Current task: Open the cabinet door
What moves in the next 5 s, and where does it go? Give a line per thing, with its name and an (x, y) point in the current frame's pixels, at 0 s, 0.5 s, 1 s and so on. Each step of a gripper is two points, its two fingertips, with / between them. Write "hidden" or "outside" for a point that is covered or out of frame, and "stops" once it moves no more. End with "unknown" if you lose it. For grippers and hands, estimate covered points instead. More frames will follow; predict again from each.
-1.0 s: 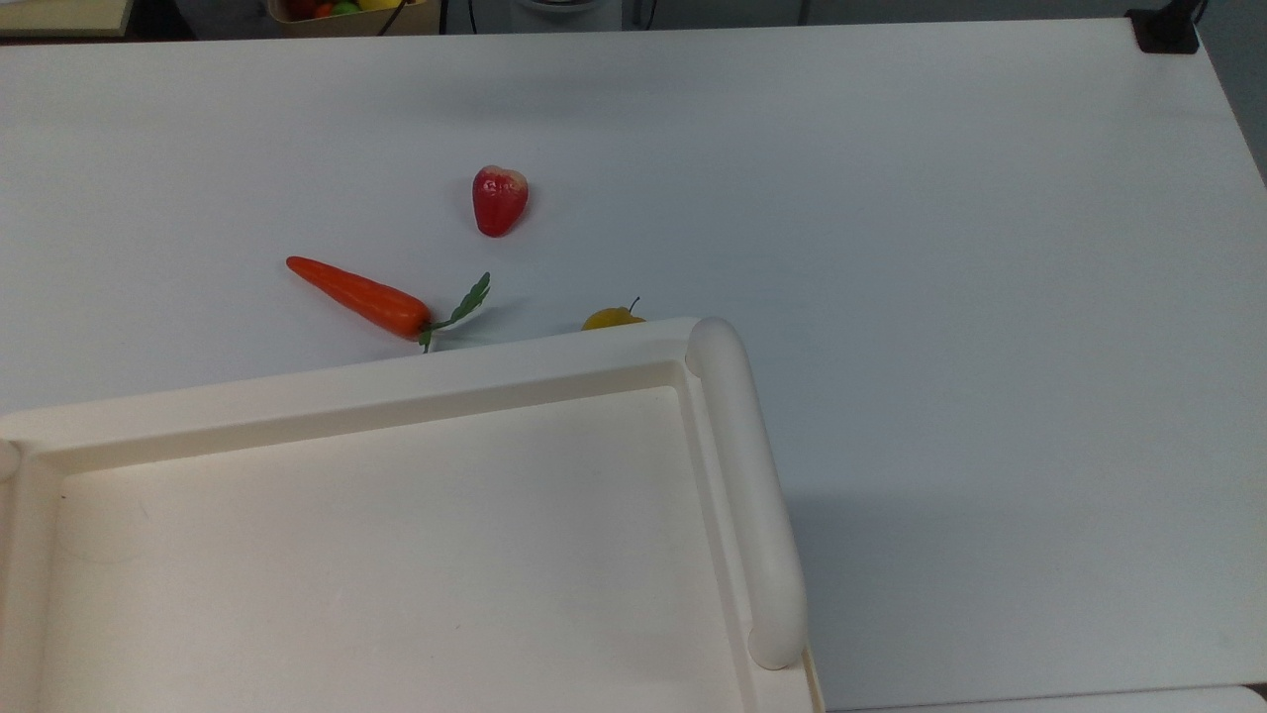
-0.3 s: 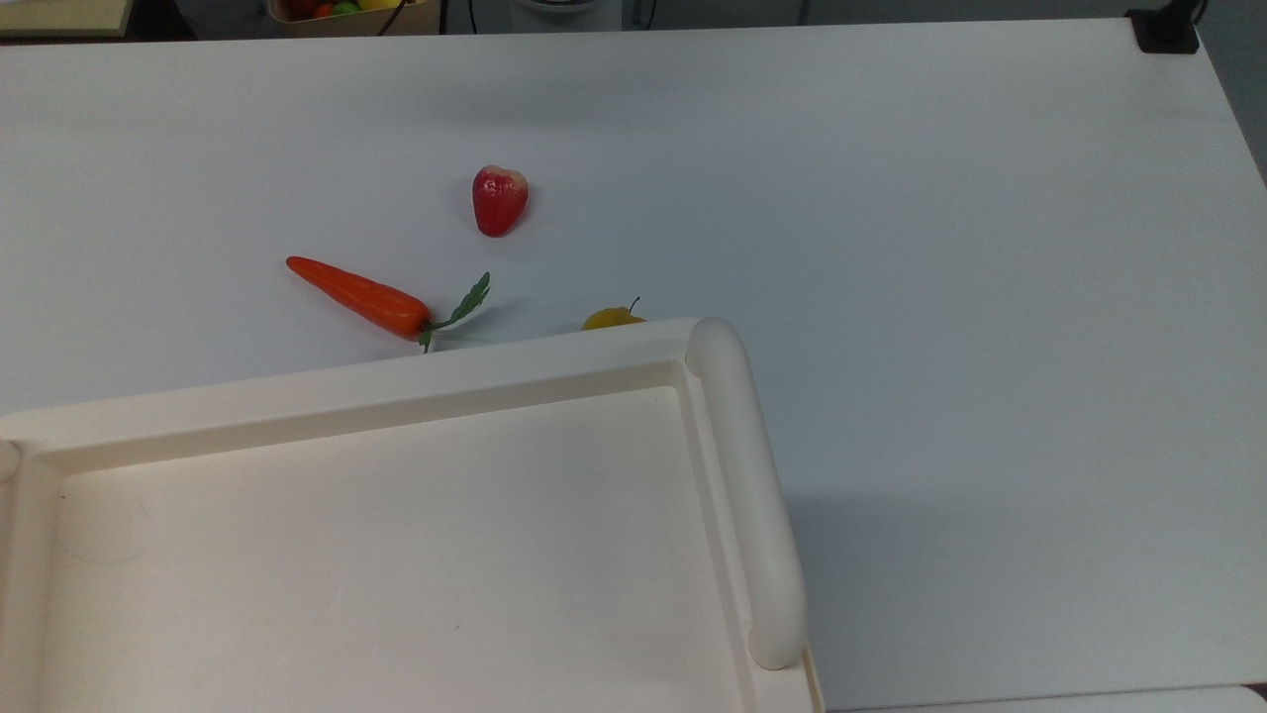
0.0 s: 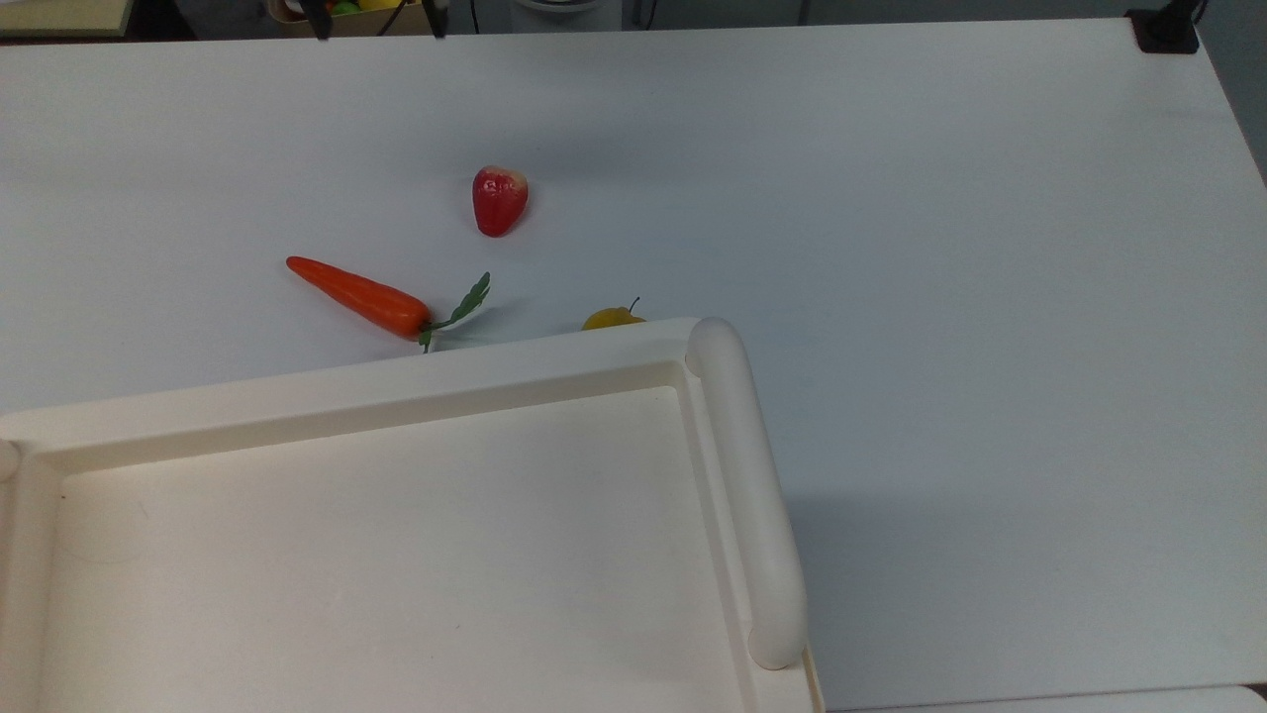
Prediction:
cream cabinet door: hidden hidden hidden hidden hidden hidden hidden hidden (392, 404) (370, 358) (302, 309)
gripper: (337, 32)/(443, 29) (384, 141)/(506, 128) (456, 295)/(587, 284) (483, 366)/(621, 358) (503, 412)/(643, 408) (537, 415)/(673, 410) (598, 432)/(625, 432) (598, 429)/(625, 428) (584, 372)/(610, 372) (531, 276)/(555, 277) (416, 149)/(463, 152)

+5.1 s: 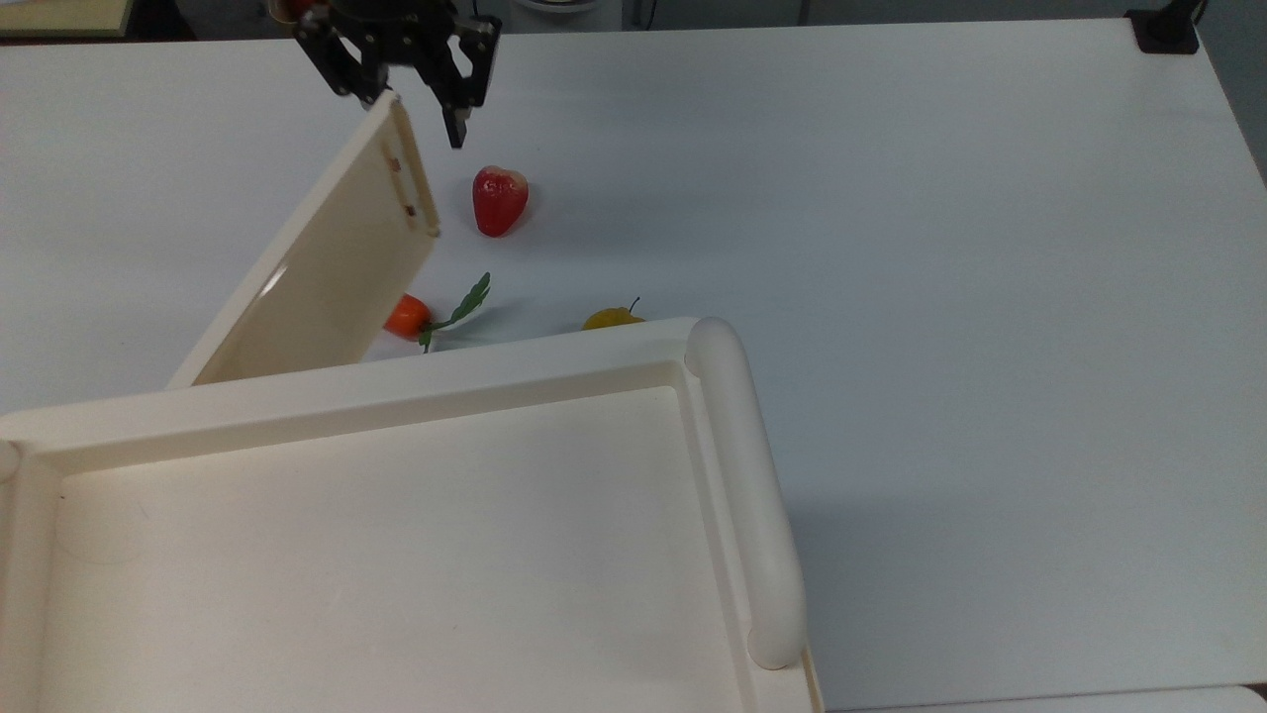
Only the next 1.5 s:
cream cabinet door: (295, 303) (236, 288) (197, 286) (182, 287)
gripper: (407, 136)/(461, 141) outside/(427, 9) outside/(427, 5) outside

